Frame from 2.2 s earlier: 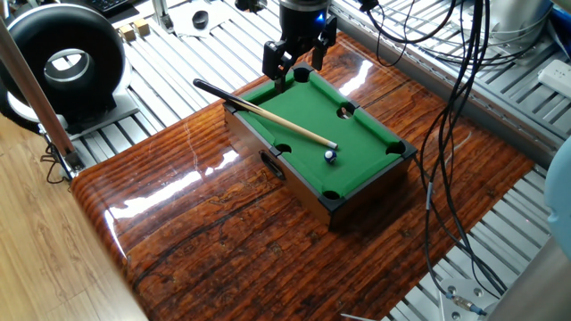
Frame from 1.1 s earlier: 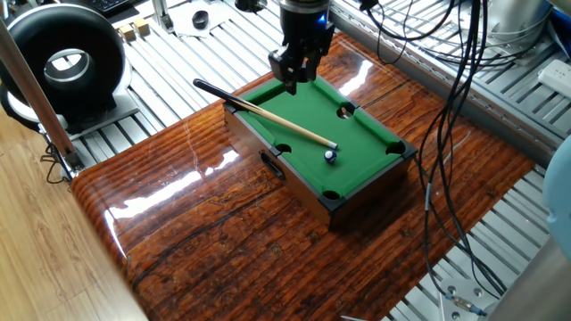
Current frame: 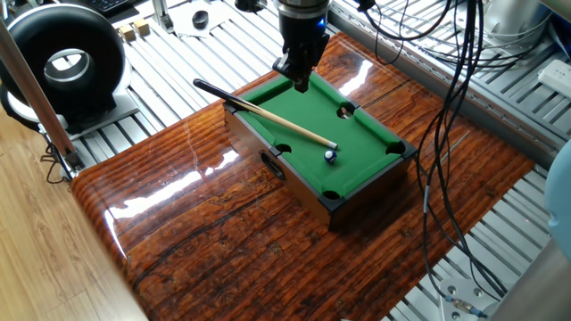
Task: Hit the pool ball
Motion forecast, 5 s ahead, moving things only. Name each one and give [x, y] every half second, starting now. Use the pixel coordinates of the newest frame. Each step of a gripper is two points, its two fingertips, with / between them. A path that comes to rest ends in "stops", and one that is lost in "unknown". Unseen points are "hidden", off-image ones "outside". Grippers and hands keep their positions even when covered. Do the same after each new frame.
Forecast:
gripper: [301, 90]/[301, 90] [301, 90]/[301, 90] [300, 91]/[301, 91] [299, 92]/[300, 92] [300, 93]/[301, 92] [304, 92]/[304, 91] [287, 88]/[288, 87] [252, 82]/[253, 81] [221, 73]/[222, 72] [218, 75]/[223, 70] [206, 72]/[213, 65]

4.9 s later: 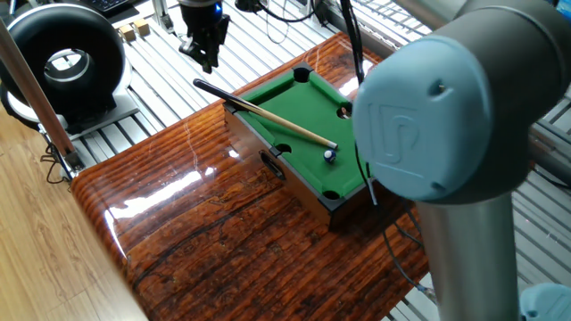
gripper: [207, 72]/[214, 65] [201, 67]/[209, 58] [196, 70]/[204, 61] [194, 72]/[202, 62] [196, 74]/[205, 63] [204, 78]/[212, 65] [210, 87]/[218, 75] [210, 94]/[219, 82] [213, 94]/[222, 81] [213, 95]/[222, 84] [212, 97]/[221, 87]

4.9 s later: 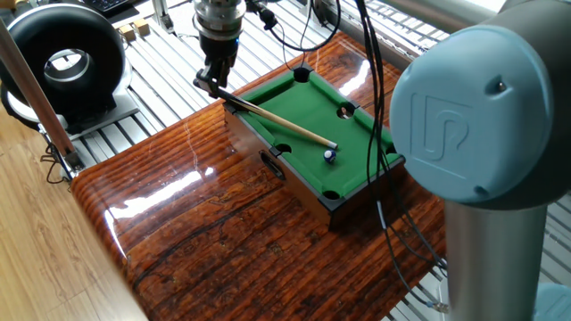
wooden pool cue with black handle: [262, 112] [262, 112] [264, 111] [263, 111] [252, 107] [238, 110] [230, 120] [226, 126] [224, 130] [222, 135] [222, 137]
gripper: [213, 97]/[221, 86] [213, 96]/[220, 89] [217, 94]/[218, 93] [218, 92]/[218, 92] [205, 87]/[205, 87] [187, 91]/[187, 91] [176, 103]/[177, 102] [174, 117]/[174, 117] [168, 124]/[168, 124] [166, 130]/[166, 130] [174, 130]/[174, 130]

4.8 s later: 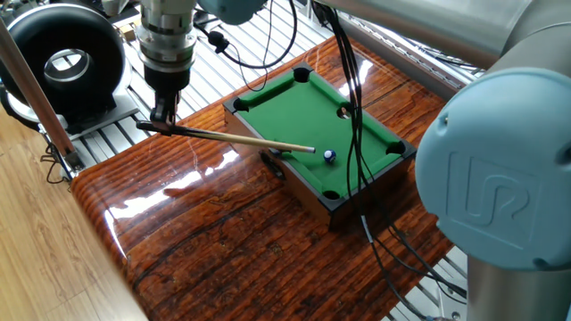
wooden pool cue with black handle: [221, 136] [223, 138] [224, 140] [225, 142] [226, 147] [220, 148] [213, 147] [214, 147] [215, 149] stops
gripper: [169, 130]/[169, 130] [175, 131]/[176, 130] [173, 132]/[174, 131] [171, 137]/[172, 137] [174, 144]/[174, 144] [169, 146]/[169, 146] [159, 146]/[159, 146] [160, 147]/[160, 146] [161, 148]/[161, 148] stops

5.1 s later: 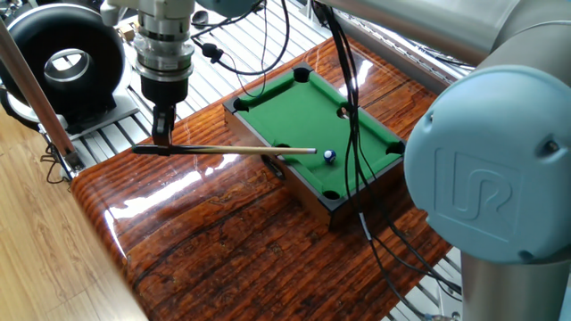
wooden pool cue with black handle: [219, 150] [224, 148] [223, 151] [223, 152] [229, 152] [237, 150] [253, 146] [236, 147] [231, 152] [232, 158] [235, 160]
gripper: [165, 151]/[165, 151] [170, 150]/[170, 150] [171, 152]/[171, 151] [170, 152]/[170, 152] [174, 151]/[174, 151] [181, 152]/[181, 152] [197, 151]/[197, 151] [192, 148]/[192, 148] [172, 152]/[172, 152] [176, 156]/[176, 156] [181, 166]/[181, 166]

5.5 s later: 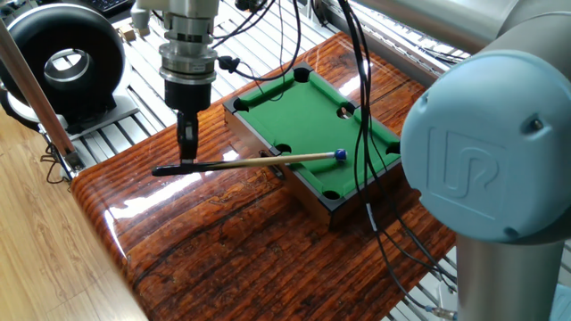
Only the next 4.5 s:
wooden pool cue with black handle: [238, 163] [252, 160] [246, 151] [243, 149] [248, 150] [251, 151] [249, 152] [256, 152] [268, 151] [266, 145]
blue and white pool ball: [341, 155] [351, 152] [355, 152] [356, 152] [356, 152] [356, 152] [356, 152] [360, 151] [367, 150] [370, 150]
gripper: [186, 170]/[186, 169] [202, 167]/[202, 166] [197, 155]/[197, 155] [190, 150]/[190, 150] [195, 151]/[195, 151] [197, 152]/[197, 152] [196, 153]/[196, 153] [199, 155]/[199, 155] [217, 154]/[217, 154] [213, 147]/[213, 147]

